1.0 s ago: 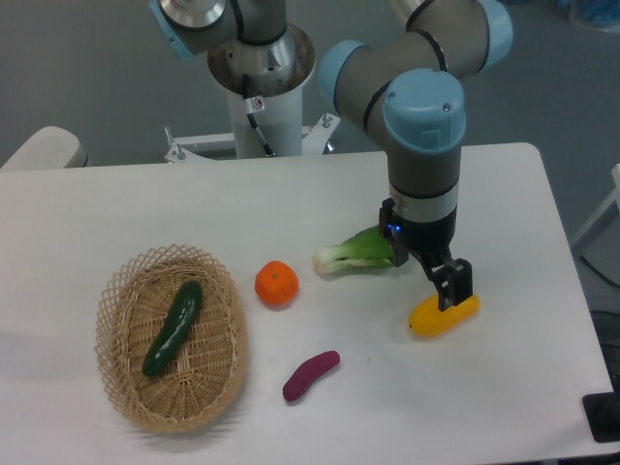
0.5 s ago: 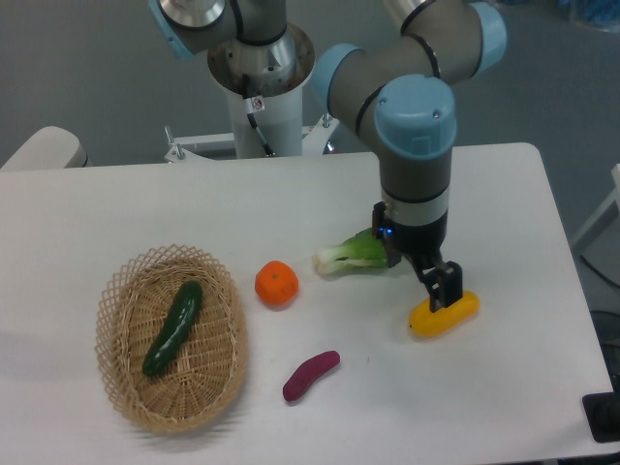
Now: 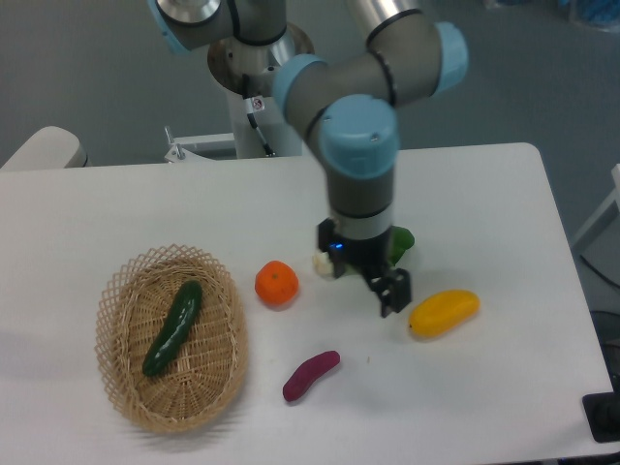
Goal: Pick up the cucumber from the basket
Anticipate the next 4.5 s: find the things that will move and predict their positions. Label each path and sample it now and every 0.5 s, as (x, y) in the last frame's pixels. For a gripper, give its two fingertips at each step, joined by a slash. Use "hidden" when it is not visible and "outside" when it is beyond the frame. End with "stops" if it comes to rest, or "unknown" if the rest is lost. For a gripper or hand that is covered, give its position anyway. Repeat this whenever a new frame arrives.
dark green cucumber: (173, 328) (173, 328) (173, 328) (173, 328) (173, 328) (173, 329) (183, 337) (248, 345) (353, 330) (401, 316)
gripper: (387, 312)/(343, 275) (302, 317)/(251, 294) (231, 317)/(183, 296) (197, 324)/(153, 301) (202, 332)/(159, 309) (192, 330)/(171, 318) (189, 333)/(175, 323) (254, 353)/(239, 342) (377, 336)/(361, 323) (429, 318)/(415, 304)

